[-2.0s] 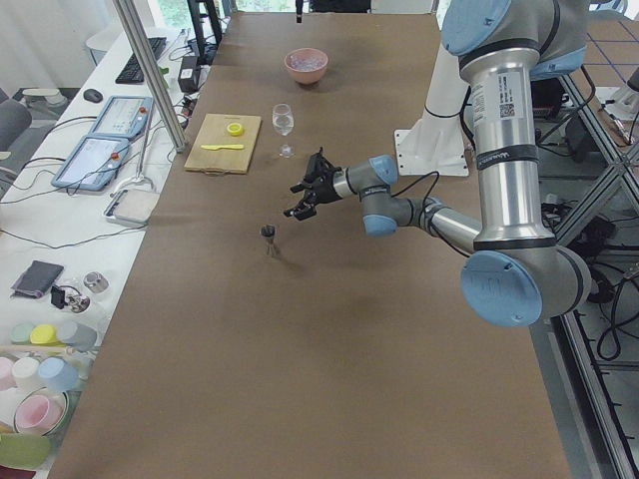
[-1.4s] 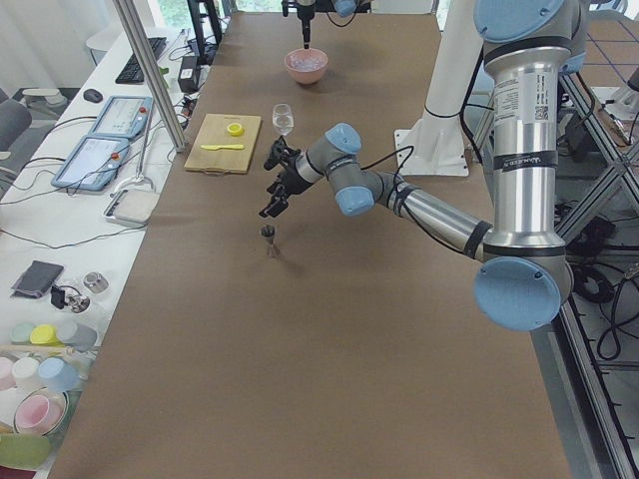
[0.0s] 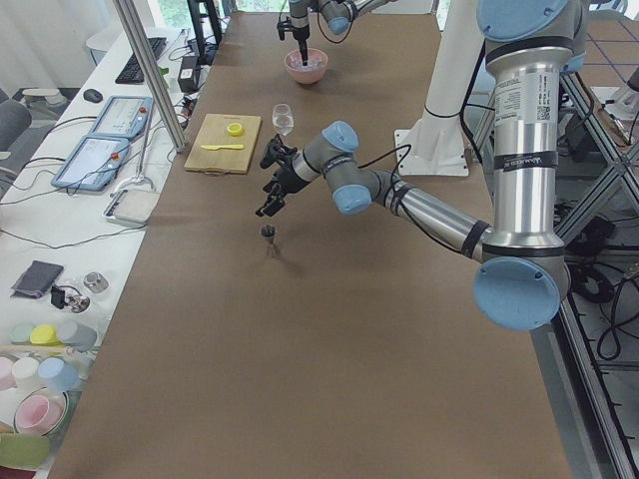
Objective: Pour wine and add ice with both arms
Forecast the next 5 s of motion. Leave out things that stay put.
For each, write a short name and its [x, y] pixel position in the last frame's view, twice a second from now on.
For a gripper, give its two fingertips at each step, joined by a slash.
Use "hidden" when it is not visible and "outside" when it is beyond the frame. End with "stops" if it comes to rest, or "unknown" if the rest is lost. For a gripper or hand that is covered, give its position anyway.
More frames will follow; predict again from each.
small clear ice cube: [307, 66] [307, 66] [307, 66] [307, 66] [307, 66] [302, 60] [292, 49] [287, 51] [282, 59] [277, 75] [272, 92]
robot's left gripper: [257, 214]/[264, 192] [256, 213]/[264, 191] [256, 213]/[263, 191] [256, 213]/[263, 191] [256, 213]/[263, 191] [252, 212]/[260, 190] [234, 213]/[244, 193] [214, 227]/[230, 209] [209, 246]/[224, 227] [217, 265]/[230, 242] [216, 274]/[228, 250]
robot's right gripper: [305, 65]/[303, 54] [305, 66]/[303, 55] [306, 66]/[304, 56] [307, 67]/[306, 59] [308, 67]/[307, 64] [302, 60]/[302, 57] [291, 47]/[291, 45] [284, 47]/[284, 44] [283, 60]/[283, 58] [278, 82]/[278, 81] [268, 93]/[269, 92]

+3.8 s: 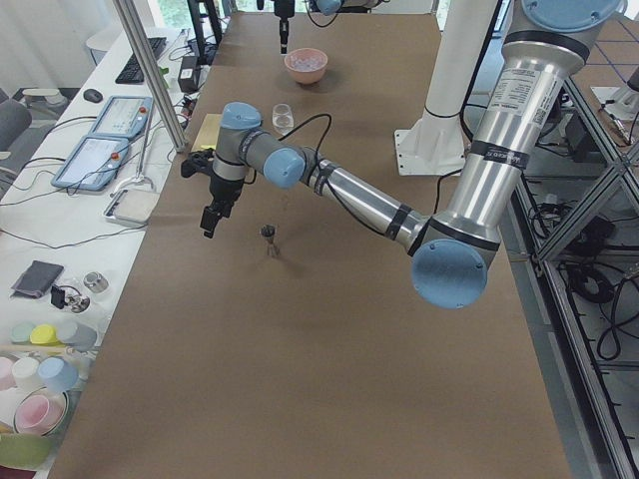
small clear ice cube: [284, 53] [279, 69] [274, 86] [271, 98] [274, 98] [276, 99] [279, 104] [281, 114] [283, 123] stops
robot's left gripper: [209, 236]/[225, 218] [215, 260]/[229, 238] [216, 272]/[228, 249] [216, 274]/[228, 250] [215, 275]/[226, 251] [214, 275]/[226, 251] [213, 276]/[225, 252] [210, 274]/[222, 250] [204, 277]/[215, 250] [211, 290]/[223, 262] [239, 313]/[250, 283]
robot's right gripper: [283, 54]/[283, 52] [281, 74]/[281, 72] [271, 89]/[271, 88] [270, 102]/[270, 101] [274, 105]/[275, 104] [275, 100]/[276, 100] [275, 100]/[276, 99] [273, 90]/[277, 88] [274, 61]/[277, 56] [278, 38]/[279, 29] [291, 12]/[289, 2]

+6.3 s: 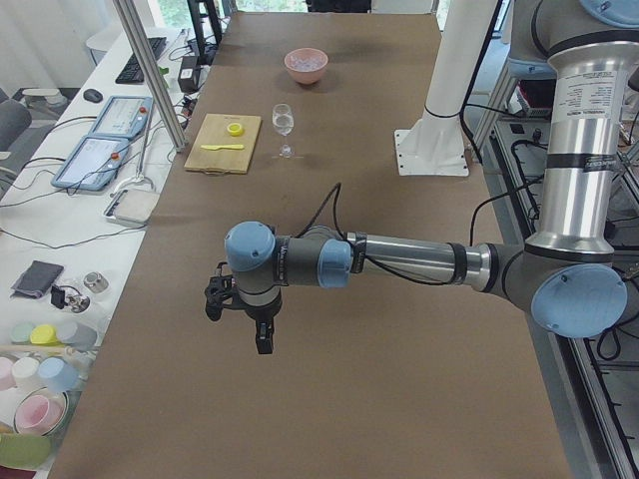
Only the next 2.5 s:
robot's left gripper: [269, 348]/[270, 312] [271, 356]/[271, 319] [271, 366]/[270, 328] stops
robot's right gripper: [311, 11]/[311, 3] [310, 6]/outside outside stops

